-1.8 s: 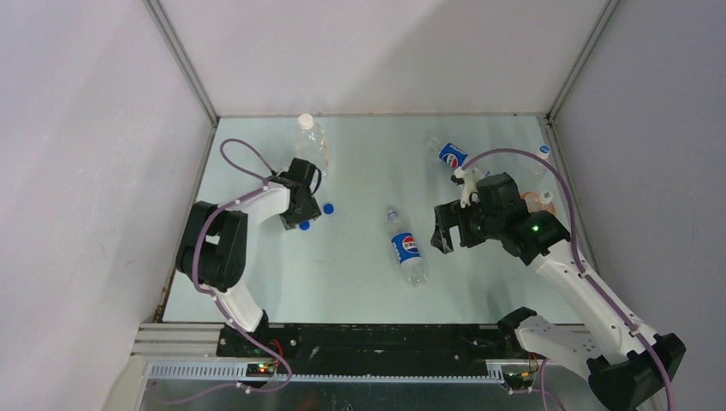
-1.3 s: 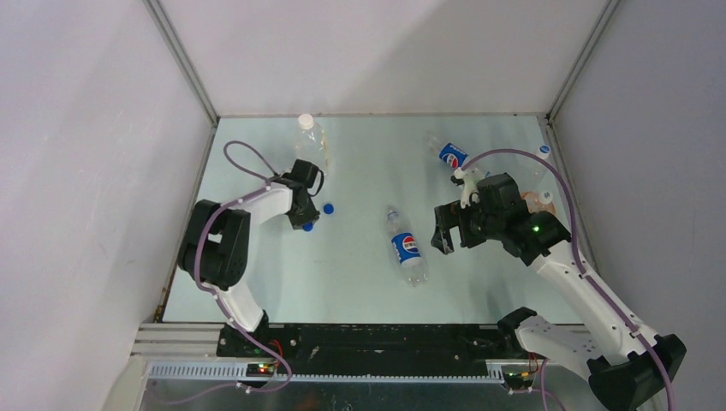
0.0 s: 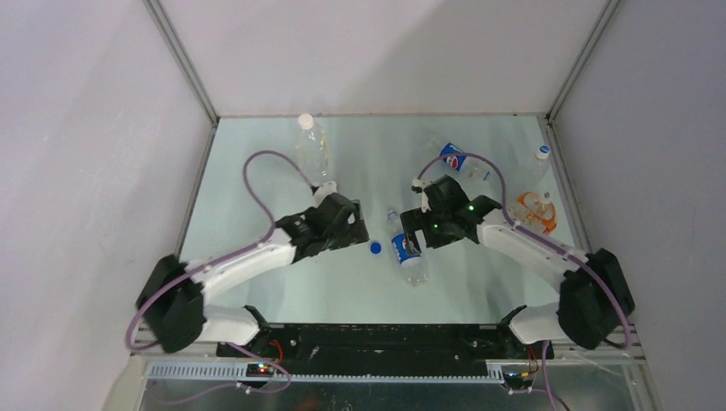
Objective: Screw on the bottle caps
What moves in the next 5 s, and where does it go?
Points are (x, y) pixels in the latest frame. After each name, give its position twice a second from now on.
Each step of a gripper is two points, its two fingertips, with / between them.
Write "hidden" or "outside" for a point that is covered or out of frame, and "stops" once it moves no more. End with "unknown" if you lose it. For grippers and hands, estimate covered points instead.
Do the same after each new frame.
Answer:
clear Pepsi bottle: (405, 246) (405, 246) (405, 246) (393, 234) (380, 228) (376, 223) (375, 224) (374, 226) stops
robot's left gripper: (335, 240)/(366, 233) (306, 240)/(336, 234) (311, 234)/(339, 233) (346, 222)/(369, 230) (372, 220)/(389, 235) (375, 222)/(385, 233) (345, 218)/(357, 227) (317, 221)/(332, 230) (310, 232)/(323, 240) stops
robot's right gripper: (408, 250)/(437, 241) (390, 237)/(417, 229) (393, 234)/(408, 230) (379, 209)/(394, 206) (369, 208)/(385, 203) (364, 210)/(387, 203) (383, 212)/(415, 201) (397, 234)/(428, 224) (385, 246)/(413, 231) (371, 247)/(392, 233) (371, 248)/(382, 241)

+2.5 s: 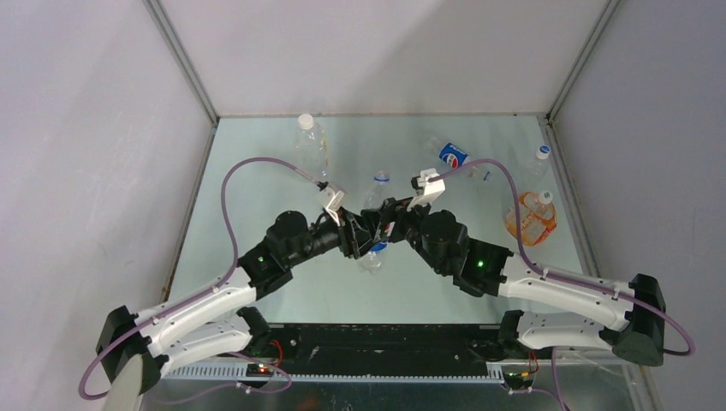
clear Pepsi bottle: (375, 223) (375, 224) (374, 226) (374, 228) (373, 230) (373, 232) (372, 234) (371, 235) stops
robot's left gripper: (374, 222)/(385, 233) (343, 218)/(356, 227) (317, 222)/(332, 230) (310, 232)/(322, 240) (306, 231)/(318, 239) (308, 232)/(320, 240) (312, 234)/(322, 242) (321, 240)/(330, 249) (337, 242)/(344, 253) (355, 247)/(358, 259) (361, 252)/(362, 266)
robot's right gripper: (363, 210)/(388, 203) (385, 212)/(417, 201) (397, 235)/(428, 225) (384, 246)/(412, 231) (370, 247)/(391, 234) (371, 248)/(381, 241) (384, 255)/(391, 250) (406, 260)/(413, 255) (418, 234)/(425, 229) (426, 238)/(431, 230) (414, 247)/(415, 236)

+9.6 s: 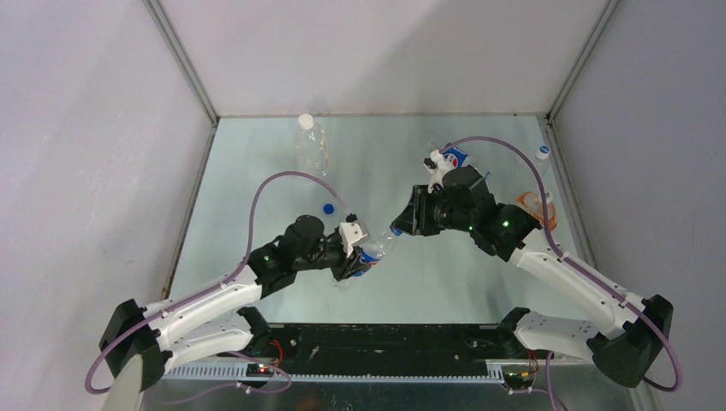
clear Pepsi bottle: (364, 258) (363, 260) (362, 261) (362, 260) (361, 263) (358, 265) (358, 261) (352, 253) (329, 237) stops
blue bottle cap: (396, 228) (397, 234) (398, 239) (399, 239) (399, 241) (397, 242) (406, 236) (415, 230) hidden hidden hidden
robot's left gripper: (368, 256)/(371, 265) (366, 256)/(369, 266) (365, 260)/(367, 270) (363, 256)/(365, 266) (365, 263)/(366, 273) (363, 264)/(364, 273) (365, 258)/(366, 268) (355, 256)/(357, 265) (330, 236)/(335, 245) stops
robot's right gripper: (393, 225)/(401, 224) (394, 232)/(401, 231) (395, 237)/(402, 237) (397, 234)/(404, 233) (399, 240)/(404, 236) (395, 241)/(399, 237) (401, 237)/(404, 231) (412, 229)/(417, 224) (408, 256)/(415, 252) (403, 273)/(416, 266) (406, 274)/(421, 269)

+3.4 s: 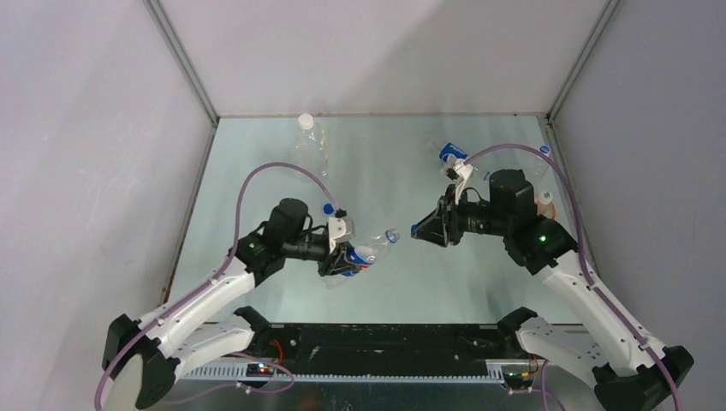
clear Pepsi bottle: (358, 258) (335, 242) (328, 236) (330, 236) (333, 237) (335, 237) (337, 237) (339, 237) (341, 237) stops
robot's left gripper: (360, 258)/(361, 267) (335, 240)/(339, 249) (329, 234)/(334, 243) (330, 235)/(335, 244) (331, 237)/(336, 246) (334, 243)/(338, 252) (344, 251)/(345, 261) (345, 251)/(345, 261) (352, 254)/(351, 265) stops
robot's right gripper: (413, 231)/(417, 225) (409, 248)/(416, 244) (406, 270)/(414, 265) (405, 275)/(421, 268) (405, 272)/(416, 268) (405, 270)/(412, 268) (407, 243)/(410, 236) (410, 242)/(410, 232) (403, 244)/(401, 235) (403, 255)/(401, 245) (402, 258)/(399, 249)

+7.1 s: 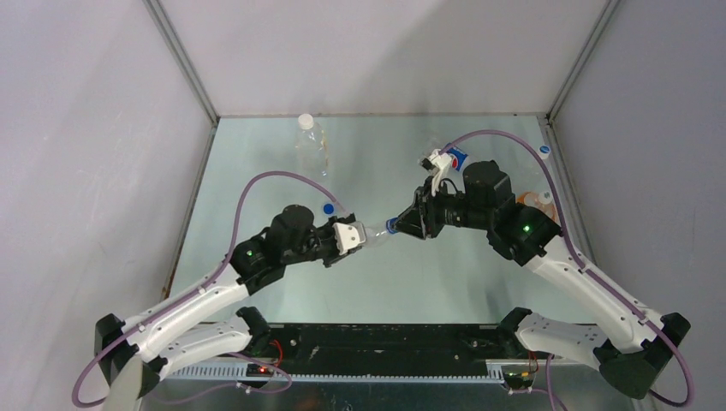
clear Pepsi bottle: (355, 238) (356, 241) (356, 241) (351, 237) (329, 229) (317, 225) (321, 227) (325, 229) (328, 232) (332, 234) (336, 236)
blue bottle cap: (392, 225) (397, 224) (402, 223) (407, 223) hidden hidden hidden hidden hidden hidden hidden
robot's left gripper: (359, 236)/(362, 246) (361, 238)/(364, 247) (360, 229)/(364, 239) (357, 234)/(361, 243) (330, 234)/(335, 242) (314, 221)/(321, 228) (310, 214)/(317, 222) (310, 215)/(317, 222) (309, 215)/(317, 223) (311, 218)/(318, 225) (315, 224)/(322, 232)
robot's right gripper: (392, 224)/(396, 219) (396, 225)/(402, 224) (399, 218)/(405, 219) (403, 220)/(409, 220) (405, 242)/(411, 237) (394, 270)/(399, 264) (388, 273)/(405, 257) (377, 262)/(406, 251) (384, 265)/(407, 265) (391, 266)/(406, 267) (393, 267)/(402, 267)

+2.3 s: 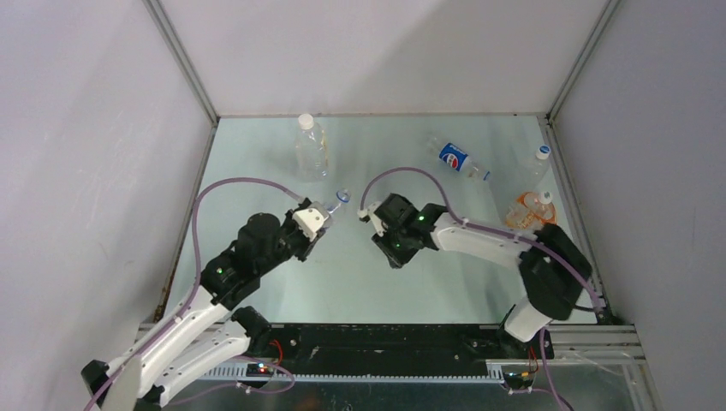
clear Pepsi bottle: (315, 224) (319, 226) (323, 228) (327, 231) (330, 233) (334, 235) (338, 238) (342, 240) (345, 242) (349, 245) (353, 247)
robot's left gripper: (317, 222)/(324, 230) (310, 215)/(317, 222) (310, 215)/(317, 222) (309, 215)/(317, 222) (311, 217)/(318, 225) (312, 219)/(319, 227) (324, 228)/(329, 237) (342, 234)/(344, 244) (355, 245)/(355, 255) (363, 250)/(361, 260) (363, 252)/(361, 262)
robot's right gripper: (394, 262)/(399, 257) (391, 273)/(403, 260) (377, 263)/(404, 247) (381, 264)/(408, 262) (389, 266)/(407, 267) (393, 267)/(401, 268) (391, 250)/(400, 248) (414, 225)/(421, 220) (414, 240)/(416, 229) (410, 244)/(410, 232) (407, 247)/(406, 235)

